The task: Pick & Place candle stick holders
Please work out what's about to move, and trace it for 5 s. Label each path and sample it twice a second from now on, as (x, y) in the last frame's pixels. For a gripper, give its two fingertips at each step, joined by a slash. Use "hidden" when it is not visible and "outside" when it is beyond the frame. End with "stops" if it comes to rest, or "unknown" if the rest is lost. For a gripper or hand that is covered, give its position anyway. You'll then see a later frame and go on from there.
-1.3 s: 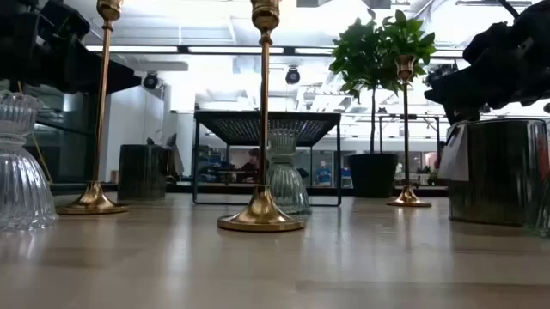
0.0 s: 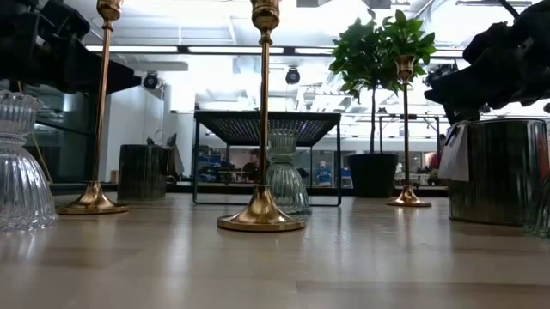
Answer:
robot's right gripper: (432, 92)/(427, 98) (431, 87)/(426, 93) (430, 86)/(425, 93) (426, 92)/(422, 99) (422, 111)/(420, 120) (438, 91)/(431, 114) (483, 90)/(478, 115) (513, 92)/(529, 116) (459, 87)/(477, 109) (478, 85)/(508, 115) (485, 58)/(489, 84)

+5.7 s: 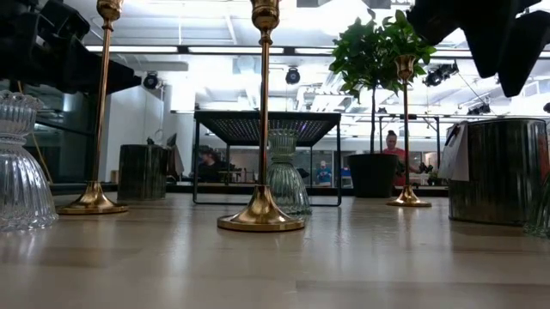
dark glass candle jar with tag: (498, 172) (498, 172) (498, 172) (498, 172) (499, 169) (493, 141) (449, 49) (373, 54) (297, 58) (302, 89) (297, 92)
robot's right gripper: (490, 83)/(512, 98) (470, 90)/(498, 105) (468, 113)/(510, 128) (466, 133)/(509, 142) (480, 153)/(516, 159) (482, 124)/(518, 138) outside/(455, 27) outside (289, 41)/(316, 58) (293, 75)/(321, 85) (287, 79)/(316, 90)

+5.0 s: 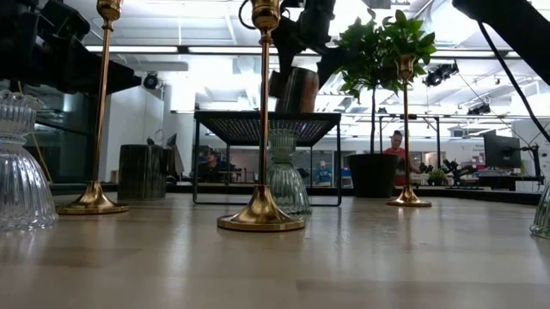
dark glass candle jar with tag: (297, 92) (299, 94) (300, 97) (299, 99) (297, 104) stops
robot's right gripper: (287, 79)/(316, 90) (288, 82)/(316, 91) (288, 84)/(316, 91) (286, 84)/(313, 91) (279, 81)/(308, 89) (298, 50)/(317, 57) (308, 45)/(309, 45) (298, 62)/(298, 62) (290, 85)/(290, 85) (288, 95)/(288, 95) (292, 104)/(292, 104)

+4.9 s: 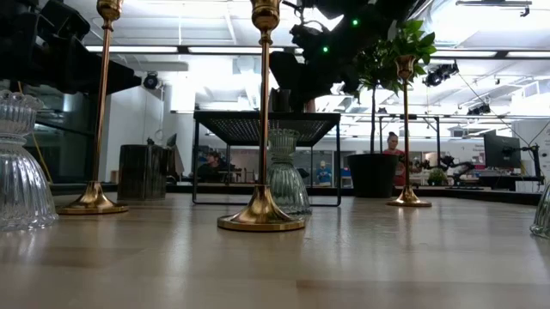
dark glass candle jar with tag: (297, 104) (297, 107) (297, 112) stops
robot's right gripper: (291, 102)/(291, 102) (298, 111)/(298, 111) (303, 115)/(303, 115) (307, 118)/(307, 118) (310, 120)/(310, 120) (308, 116)/(308, 116) (304, 76)/(304, 76) (311, 59)/(311, 59) (360, 32)/(360, 32) (412, 27)/(412, 27) (422, 35)/(422, 35)

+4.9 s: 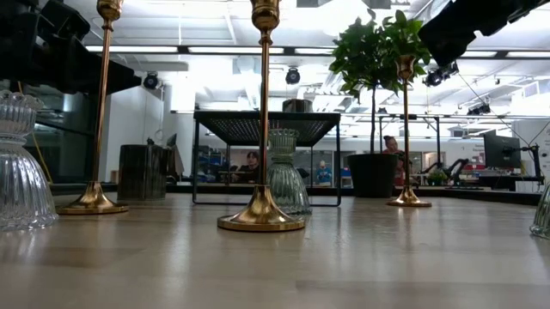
robot's left gripper: (140, 79)/(133, 73) (140, 79)/(133, 73) (140, 79)/(132, 72) (132, 49)/(120, 39) (136, 46)/(135, 36) (130, 56)/(146, 39) (138, 90)/(160, 83) (143, 121)/(161, 121) (143, 140)/(158, 142) (141, 152)/(154, 156) (137, 157)/(149, 160)

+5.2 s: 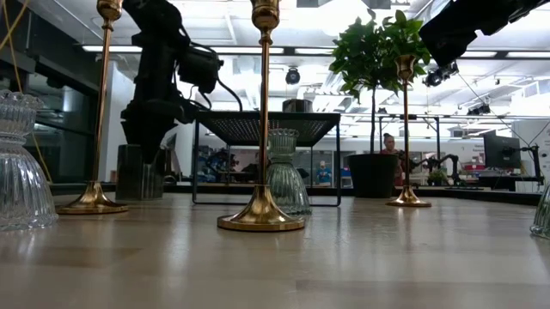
dark glass candle jar with tag: (141, 173) (151, 141) (168, 108) (211, 98) (230, 105) (246, 108) (252, 109) (254, 103) (256, 106) (256, 111) (255, 111)
robot's left gripper: (136, 159)/(146, 162) (140, 148)/(151, 149) (161, 97)/(176, 96) (205, 91)/(211, 90) (227, 98)/(232, 97) (244, 102)/(248, 102) (247, 104)/(252, 107) (255, 82)/(263, 85) (255, 94)/(263, 96) (251, 81)/(259, 83) (225, 66)/(229, 64)

